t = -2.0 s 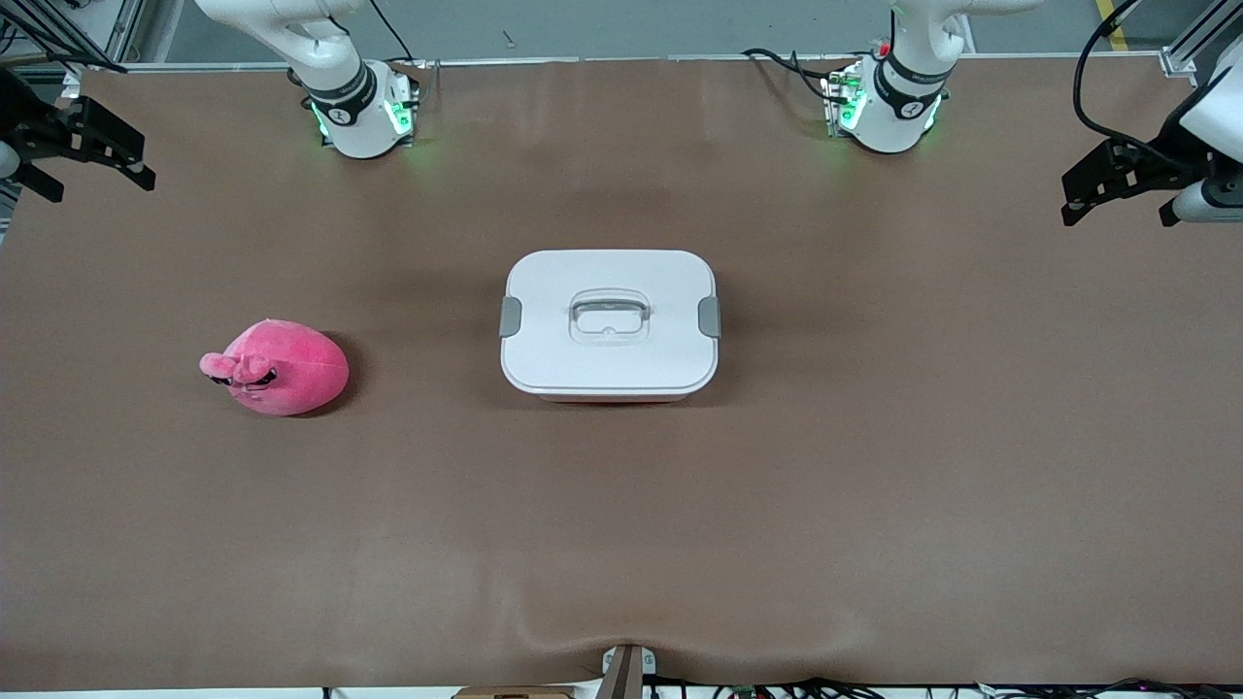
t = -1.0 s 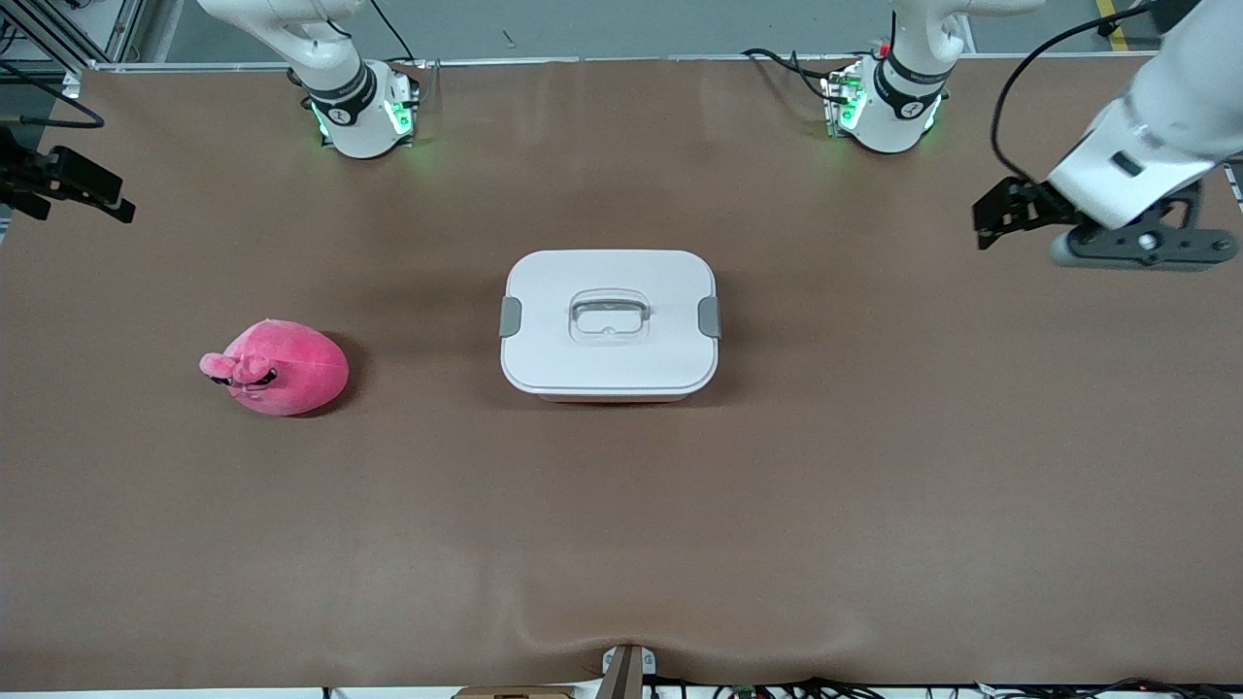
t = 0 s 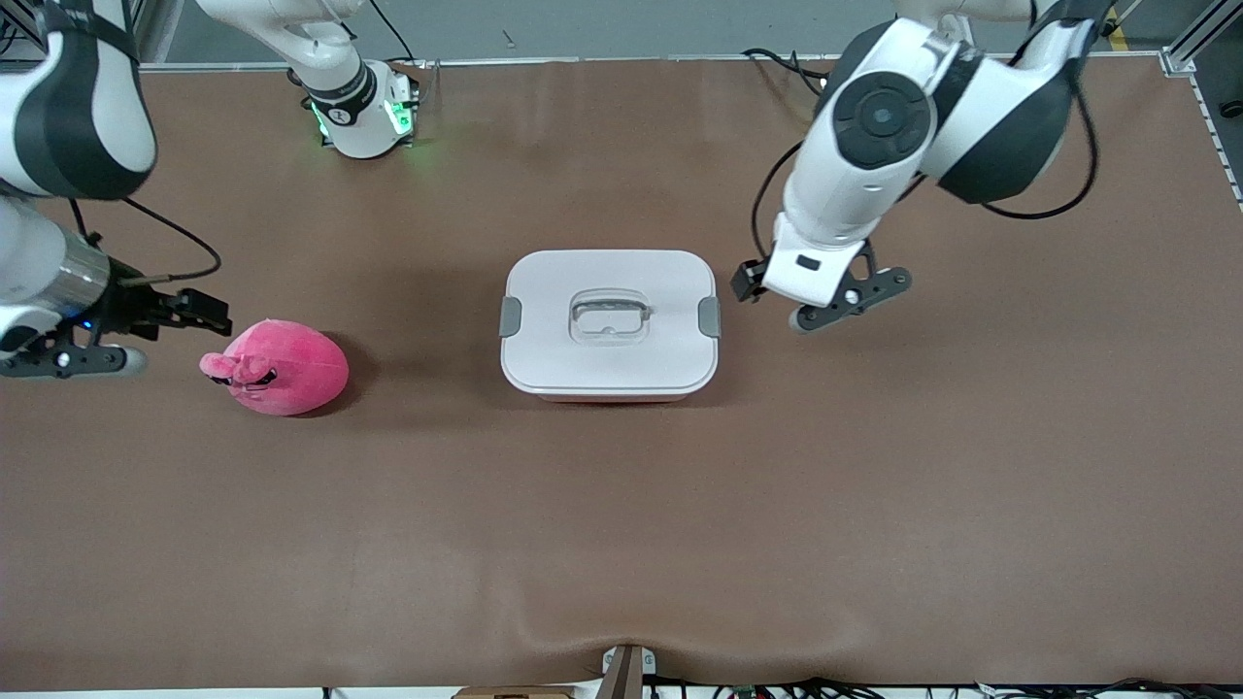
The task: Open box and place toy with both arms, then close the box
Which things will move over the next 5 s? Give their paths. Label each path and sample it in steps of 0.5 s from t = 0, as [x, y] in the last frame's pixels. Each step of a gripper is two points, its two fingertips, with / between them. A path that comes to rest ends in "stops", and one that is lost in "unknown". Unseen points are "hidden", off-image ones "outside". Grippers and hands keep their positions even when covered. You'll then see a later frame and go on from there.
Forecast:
white box lid with grey handle: [610, 320] [610, 320] [610, 320] [610, 320] [610, 320] [610, 320] [610, 320] [610, 319] [612, 314] [616, 304] [628, 297]
pink plush toy: [280, 367] [280, 367] [280, 367] [280, 367] [279, 366] [265, 357] [253, 339] [268, 332] [277, 324] [281, 317] [293, 306]
robot's left gripper: [754, 295]/[816, 269] [685, 307]/[732, 268] [640, 303]/[672, 256] [613, 304]/[630, 255] [611, 309]/[611, 263] [601, 318]/[600, 278] [601, 318]/[601, 286] [601, 310]/[600, 302] [601, 310]/[601, 307] [599, 310]/[599, 306] [613, 280]/[613, 276]
robot's right gripper: [156, 332]/[224, 328] [205, 350]/[266, 345] [216, 362]/[265, 358] [235, 365]/[257, 364] [242, 361]/[244, 361] [206, 333]/[208, 333] [193, 309]/[195, 309] [208, 305]/[210, 305] [220, 304]/[222, 304] [237, 281]/[239, 280] [259, 270]/[261, 269]

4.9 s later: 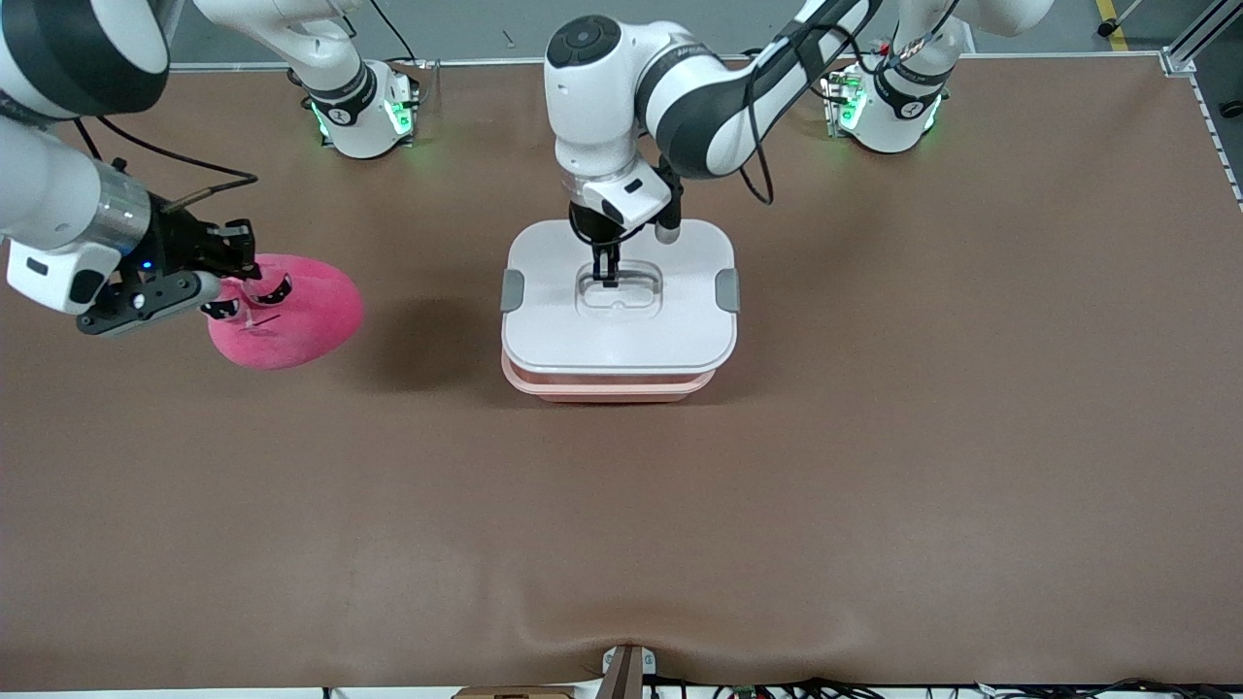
white box lid with grey handle: [620, 295] [688, 311] [780, 341] [863, 360] [875, 370] [882, 377] [882, 379] [874, 379] [865, 377] [851, 375] [835, 369]
pink plush toy: [284, 311] [354, 276] [427, 276] [523, 248] [530, 266] [545, 283] [550, 292] [550, 313] [551, 317] [617, 326] [627, 330]
robot's left gripper: [609, 285]/[609, 281] [682, 299]/[682, 294] [768, 328]/[770, 323] [857, 352]/[859, 347] [874, 366]/[876, 361] [885, 377]/[887, 372] [888, 380]/[890, 375] [878, 381]/[880, 376] [869, 379]/[871, 374] [855, 375]/[857, 370] [840, 370]/[842, 365]
robot's right gripper: [253, 273]/[255, 272] [295, 240]/[297, 239] [389, 224]/[391, 222] [509, 192]/[511, 190] [530, 216]/[531, 214] [549, 235]/[549, 233] [548, 245]/[547, 243] [546, 270]/[546, 268] [548, 275]/[548, 273] [549, 292]/[544, 262] [502, 330]/[502, 272]

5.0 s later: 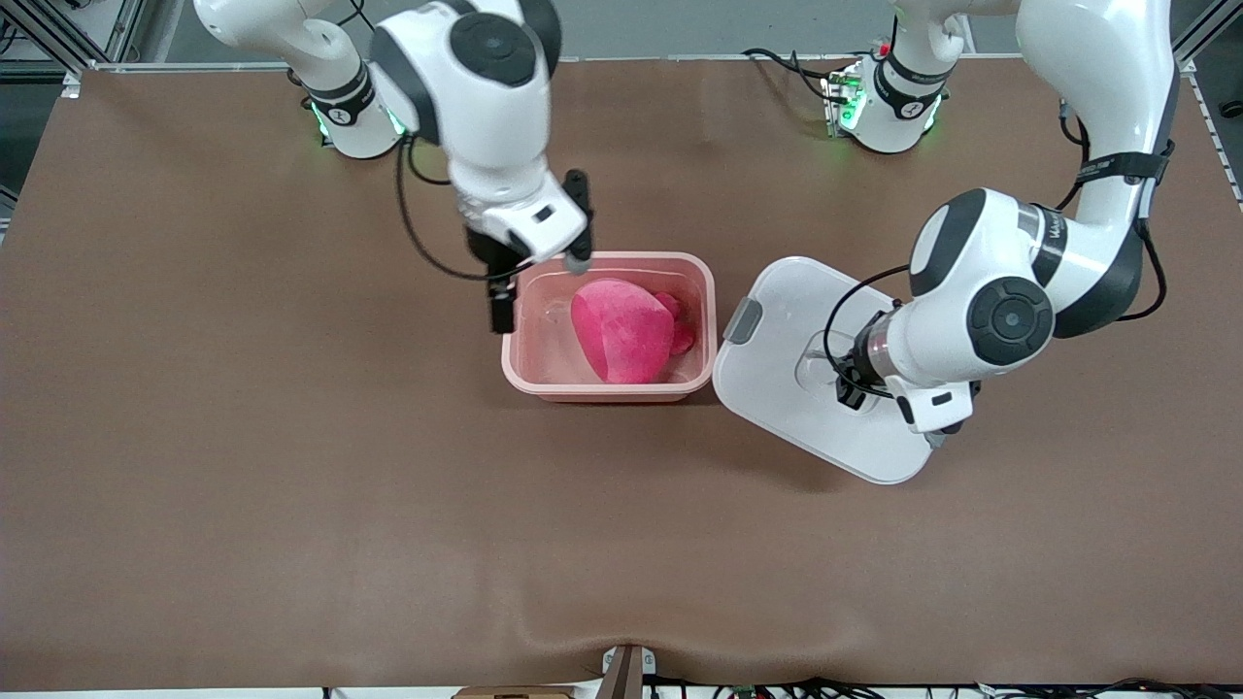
white box lid with grey handle: [835, 369] [786, 352] [736, 336] [685, 321] [635, 305] [625, 310] [617, 315] stops
robot's left gripper: [840, 370]/[842, 365] [787, 350]/[789, 345] [717, 336]/[717, 331] [674, 315]/[674, 310] [626, 296]/[626, 292] [611, 302]/[611, 298] [606, 306]/[606, 302] stops
robot's right gripper: [501, 331]/[502, 273] [348, 345]/[378, 282] [176, 324]/[247, 275] [62, 279]/[147, 268] [38, 250]/[114, 254] [54, 257]/[130, 258] [57, 261]/[134, 261] [57, 267]/[134, 267] [32, 264]/[112, 264] stops

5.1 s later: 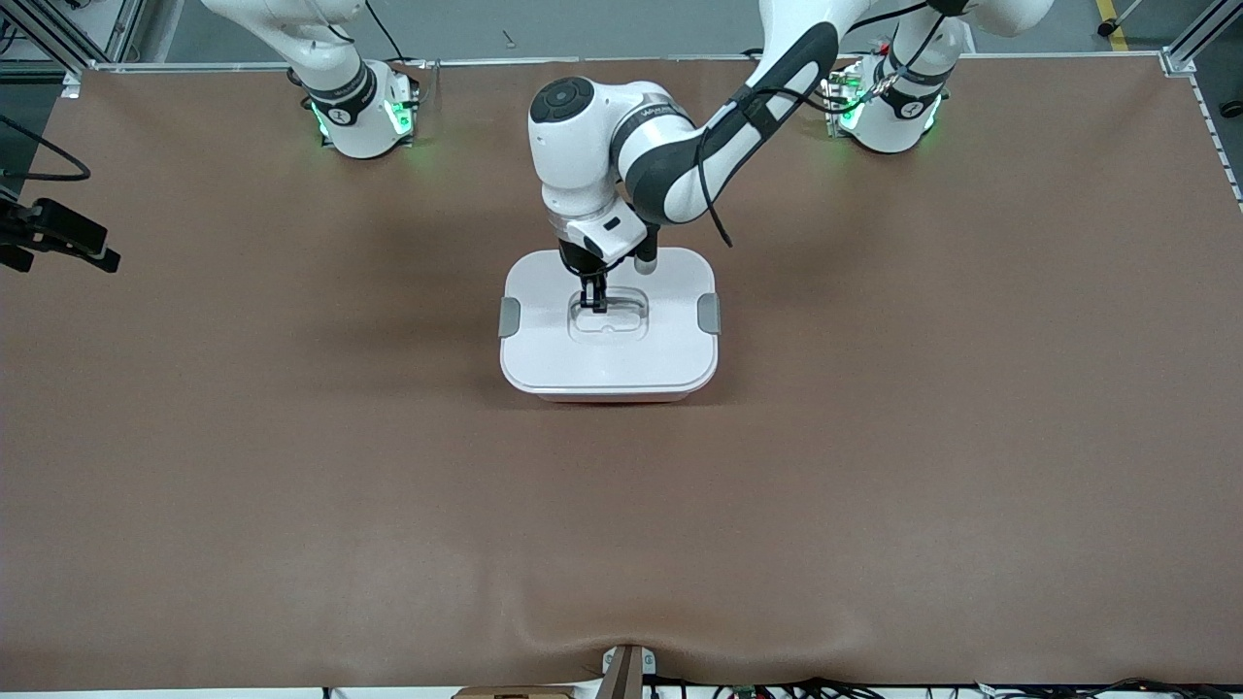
robot's left gripper: [599, 310]/[599, 306] [601, 311]/[601, 308] [617, 323]/[621, 293] [685, 327]/[698, 271] [804, 356]/[835, 297] [910, 364]/[966, 316] [984, 329]/[1067, 308] [1048, 269]/[1141, 270] [1040, 209]/[1126, 213] [1022, 205]/[1106, 210] [1024, 207]/[1111, 209]

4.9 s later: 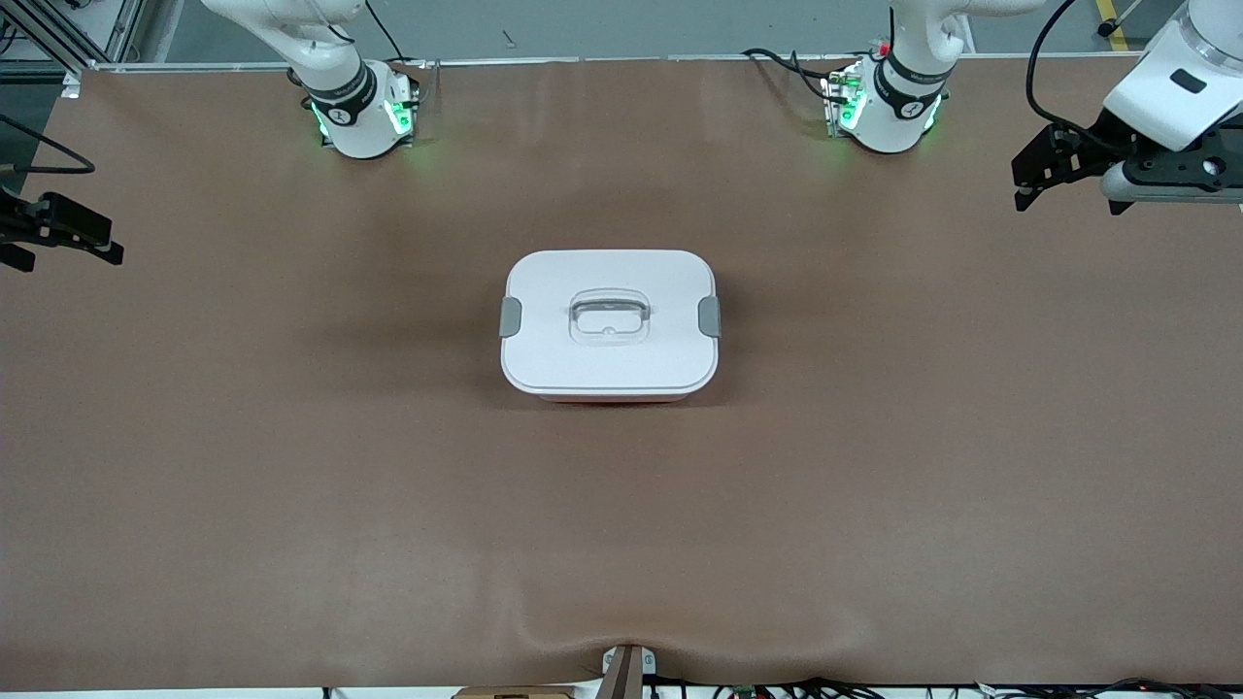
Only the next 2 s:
robot's left gripper: [1021, 206]/[1108, 209] [1053, 217]/[1141, 217] [1050, 224]/[1138, 224] stops

